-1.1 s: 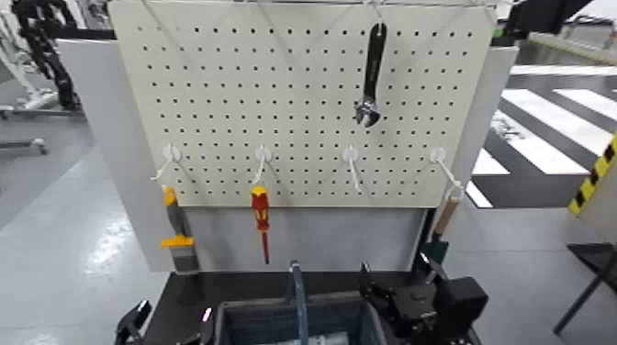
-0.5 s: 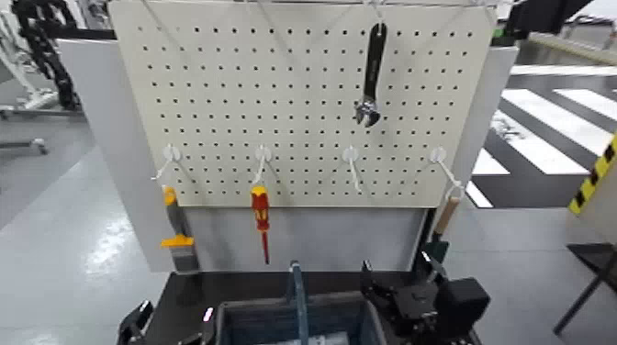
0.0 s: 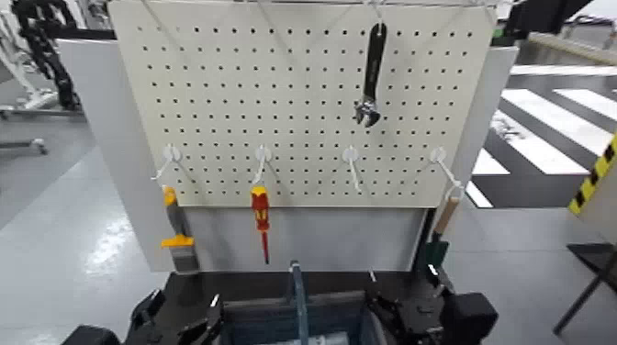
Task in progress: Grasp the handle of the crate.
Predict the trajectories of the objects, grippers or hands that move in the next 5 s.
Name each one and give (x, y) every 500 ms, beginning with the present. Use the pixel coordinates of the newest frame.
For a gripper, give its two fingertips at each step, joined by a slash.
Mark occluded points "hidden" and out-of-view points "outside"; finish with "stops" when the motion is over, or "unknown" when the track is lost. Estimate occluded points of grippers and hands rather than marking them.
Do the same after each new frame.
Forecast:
robot's left gripper: (163, 298)/(219, 304) (183, 285)/(232, 288) (214, 282)/(250, 281) (230, 295)/(254, 287) (253, 304)/(262, 288) (280, 307)/(278, 283) (293, 308)/(284, 279) (308, 313)/(296, 279) (316, 302)/(310, 284) (317, 296)/(316, 295) (320, 300)/(320, 298)
robot's right gripper: (372, 283)/(430, 274) (378, 296)/(437, 288) (382, 303)/(442, 295) (386, 310)/(447, 302) (391, 322)/(454, 316) (394, 333)/(458, 328) (393, 339)/(457, 335) stops

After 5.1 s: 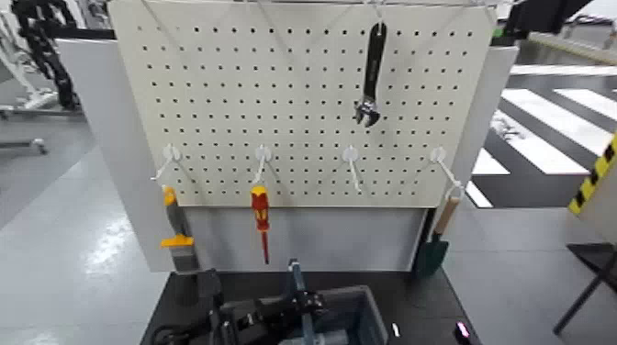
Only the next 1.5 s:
gray-blue crate with handle: (304, 324) (309, 330) (315, 333) (317, 333)
robot's left gripper: (322, 301)/(321, 300) (329, 311)/(329, 310) (339, 319)/(339, 318) (346, 319)/(345, 317)

